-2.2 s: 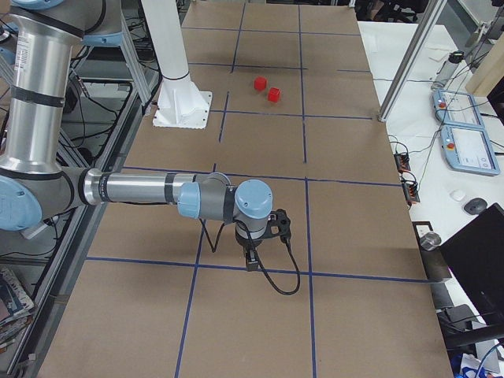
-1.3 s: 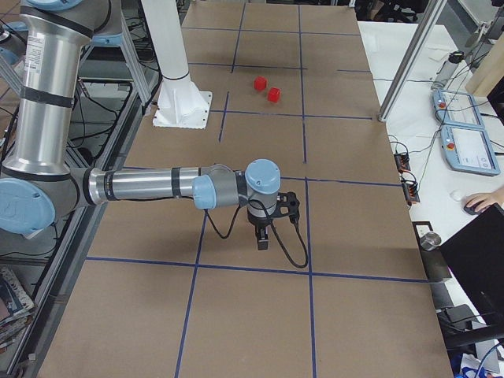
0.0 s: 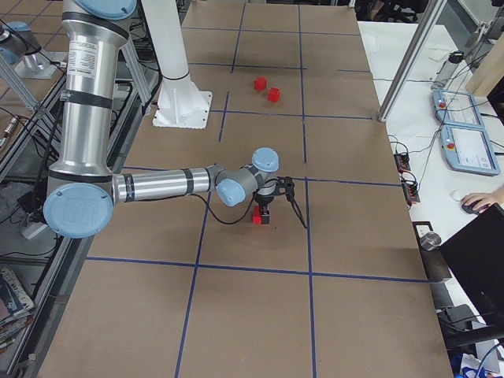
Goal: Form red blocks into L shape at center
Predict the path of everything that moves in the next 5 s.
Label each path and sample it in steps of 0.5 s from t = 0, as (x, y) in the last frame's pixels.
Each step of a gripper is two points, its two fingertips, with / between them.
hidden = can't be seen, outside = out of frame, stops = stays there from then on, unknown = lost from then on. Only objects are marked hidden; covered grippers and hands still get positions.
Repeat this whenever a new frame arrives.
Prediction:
red block: (258, 215) (259, 214) (259, 213) (262, 200) (267, 162) (272, 125) (270, 110) (265, 109) stops
robot's right gripper: (261, 204)/(263, 223) (259, 205)/(262, 224) (261, 209)/(263, 220) (268, 191)/(269, 202) (279, 147)/(281, 156) (279, 117)/(278, 124) (272, 107)/(270, 114) (268, 108)/(267, 115) (268, 109)/(266, 116) (267, 109)/(266, 116) (270, 100)/(268, 112)

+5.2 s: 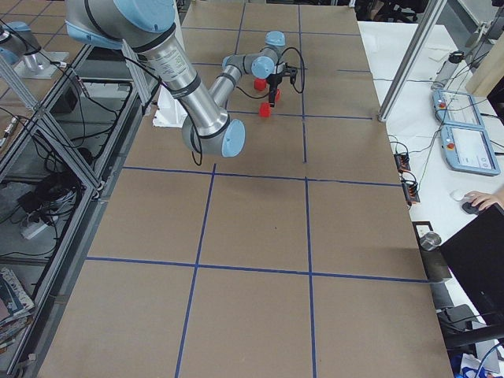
robot's left gripper: outside/(267, 1) outside outside (291, 2)/(284, 8) (294, 20)/(287, 25) (291, 50)/(284, 56) (281, 74)/(275, 81) (276, 84)/(272, 92) (274, 90)/(271, 99) (273, 94)/(270, 102) (276, 94)/(272, 102)
robot's right gripper: (274, 96)/(272, 108) (298, 103)/(297, 117) (313, 143)/(318, 161) (298, 207)/(306, 231) (261, 230)/(265, 256) (258, 228)/(261, 254) (257, 228)/(260, 255) (256, 230)/(259, 256) stops

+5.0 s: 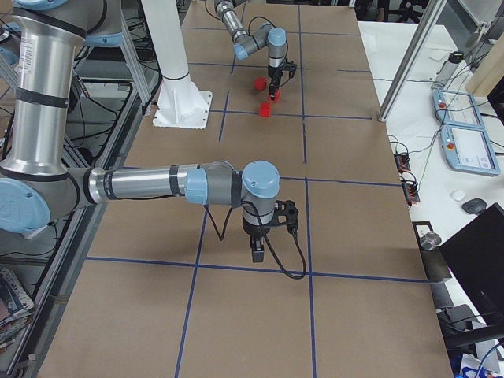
red block: (274, 94) (275, 94) (278, 95) (280, 97) (277, 102) (274, 108) stops
robot's left gripper: (276, 94)/(272, 102) (276, 95)/(273, 102) (279, 94)/(277, 100) (282, 100)/(281, 106) (277, 106)/(277, 113) (275, 108)/(275, 115) stops

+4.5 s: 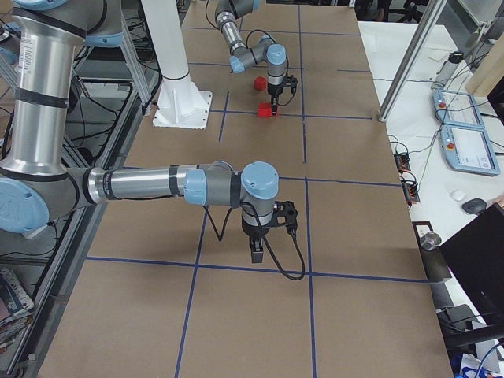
robot's left gripper: (274, 110)/(274, 117) (273, 111)/(273, 118) (273, 111)/(273, 118) (273, 111)/(273, 118) (273, 111)/(273, 118) (273, 111)/(272, 118) (273, 111)/(272, 118) (273, 111)/(272, 118) (273, 110)/(272, 118) (280, 100)/(279, 110) (281, 81)/(279, 89)

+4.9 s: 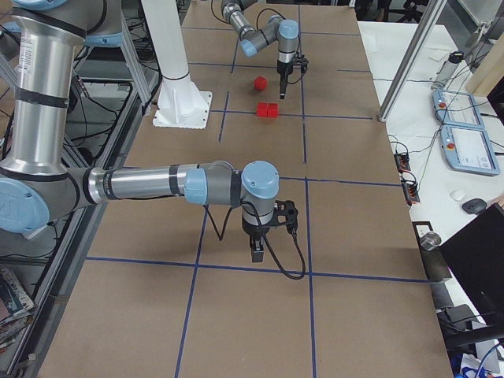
robot's left gripper: (282, 87)/(281, 95) (277, 73)/(273, 80) (271, 75)/(266, 84) (266, 78)/(260, 87) (262, 81)/(256, 89) (259, 83)/(253, 91) (259, 85)/(254, 92) (258, 86)/(254, 93) (259, 87)/(255, 93) (266, 83)/(264, 89) (268, 78)/(271, 84)

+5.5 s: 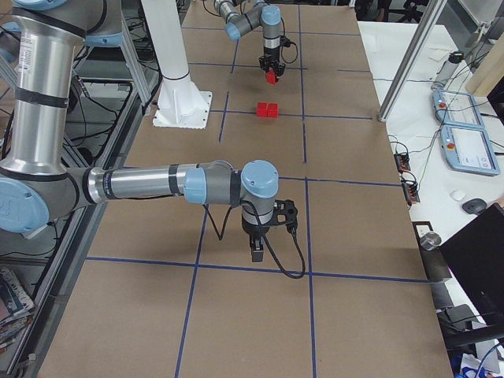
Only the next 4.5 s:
red block: (272, 77) (276, 84) (281, 91) (280, 96) (275, 99) stops
robot's left gripper: (268, 81)/(276, 84) (277, 90)/(287, 90) (279, 98)/(289, 98) (271, 103)/(281, 103) (268, 105)/(278, 106) stops

